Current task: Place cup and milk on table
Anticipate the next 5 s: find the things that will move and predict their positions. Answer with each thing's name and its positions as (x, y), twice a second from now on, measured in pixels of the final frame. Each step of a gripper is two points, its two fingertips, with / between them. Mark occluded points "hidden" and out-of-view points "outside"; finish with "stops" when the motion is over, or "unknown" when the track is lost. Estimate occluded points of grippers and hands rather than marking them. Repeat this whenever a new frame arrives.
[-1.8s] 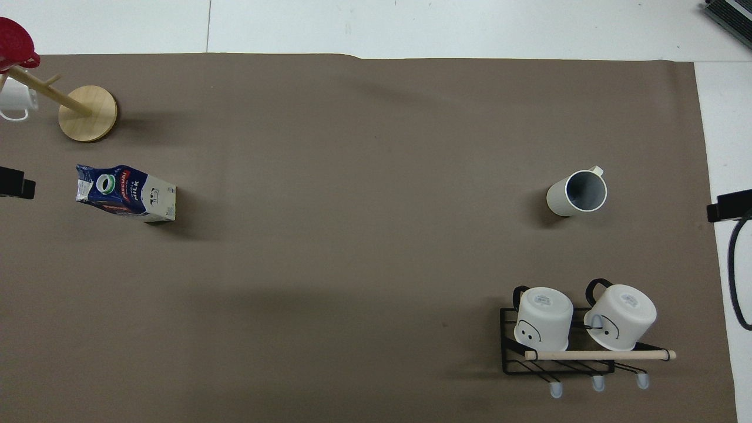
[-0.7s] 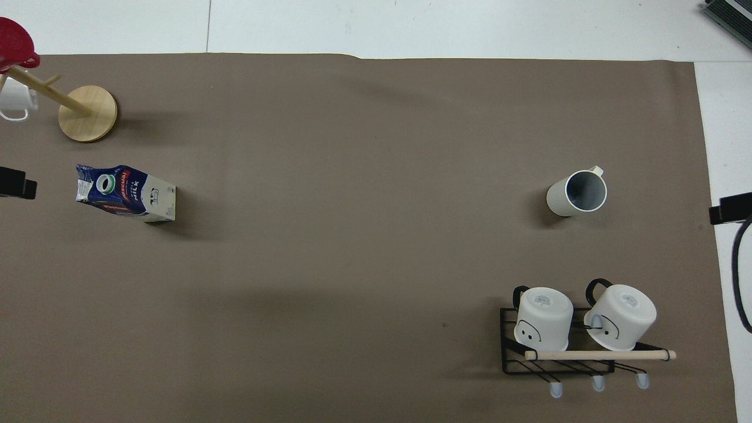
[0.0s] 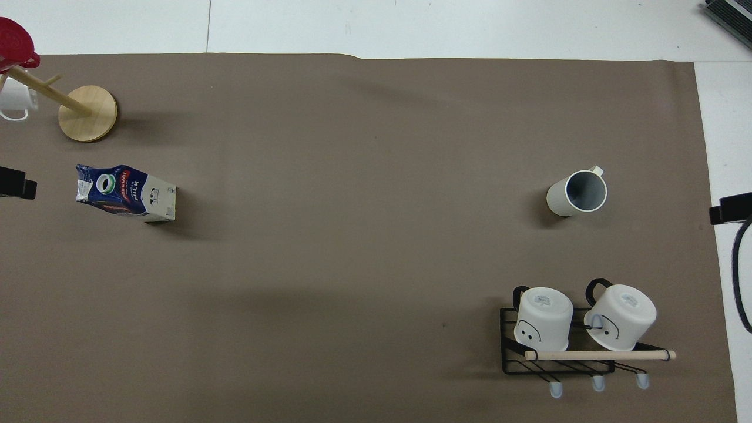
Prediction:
white cup with grey interior: (577, 193) (577, 193) (577, 193) (577, 193) (577, 193) (577, 193) (577, 193) (577, 192) (576, 187) (567, 174) (523, 175)
right gripper: (710, 208)/(711, 223) (698, 200)/(699, 214) (663, 190)/(664, 204) (602, 179)/(603, 192) (556, 174)/(557, 187) (536, 180)/(537, 192) (532, 186)/(533, 197) (537, 184)/(538, 196) (543, 176)/(545, 188) (539, 157)/(540, 167) (489, 155)/(490, 164)

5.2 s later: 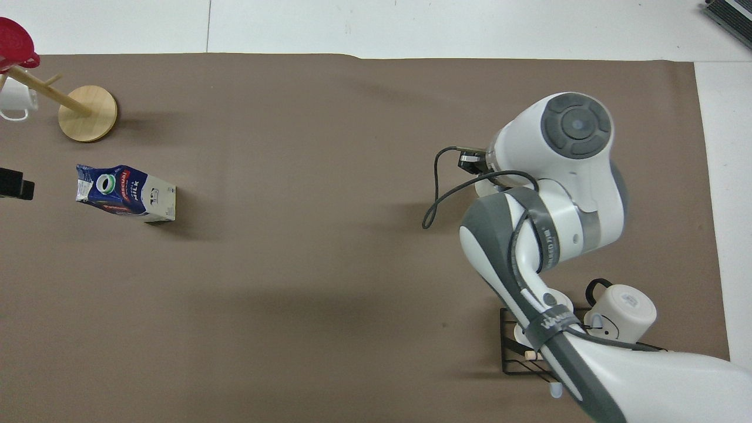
white cup with grey interior: (498, 179) hidden hidden hidden hidden hidden (395, 202) stops
blue and white milk carton: (127, 193) (127, 193) (127, 193) (127, 193) (127, 193) (127, 193) (127, 193) (127, 193) (127, 193) (131, 190) (190, 180)
left gripper: (34, 183)/(33, 199) (34, 183)/(33, 199) (33, 181)/(31, 197) (33, 175)/(31, 190) (39, 160)/(38, 176) (69, 131)/(68, 145) (106, 129)/(105, 144) (136, 152)/(134, 171) (136, 165)/(133, 183) (140, 165)/(137, 181) (203, 157)/(201, 173)
right gripper: (459, 159)/(461, 168) (399, 168)/(401, 177) (371, 187)/(372, 197) (369, 197)/(371, 207) (369, 195)/(371, 211) (360, 183)/(362, 199) (398, 154)/(399, 168) (494, 144)/(494, 162) (604, 152)/(605, 173) (664, 169)/(665, 183) (699, 194)/(700, 210)

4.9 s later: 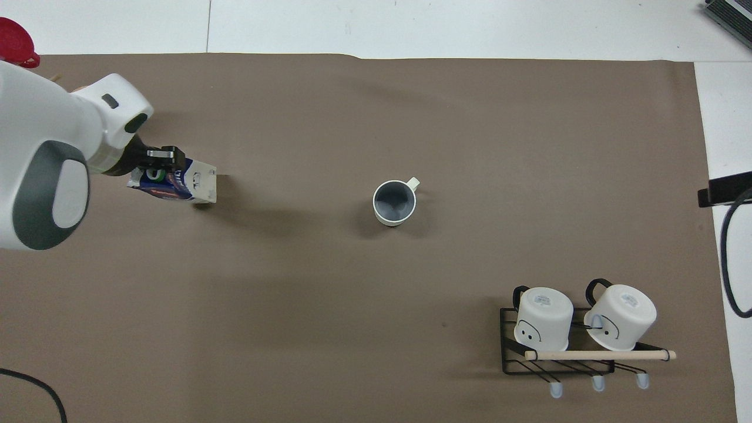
blue and white milk carton: (174, 179) (259, 186) (325, 190) (340, 187) stops
left gripper: (186, 156)/(183, 172) (279, 162)/(278, 179) (353, 171)/(353, 187) (368, 171)/(368, 186) (370, 171)/(370, 186) (372, 171)/(372, 187) (375, 166)/(375, 183) (289, 158)/(290, 178) (158, 145)/(158, 166) (49, 161)/(48, 176) (40, 180)/(39, 195)
right gripper: (698, 192)/(699, 207) (702, 207)/(703, 222) (700, 211)/(701, 226) (698, 209)/(699, 225) (698, 207)/(699, 222) (698, 206)/(699, 221) (696, 206)/(697, 221) (697, 206)/(698, 221) (693, 207)/(694, 222) (685, 209)/(686, 224) (685, 209)/(686, 224)

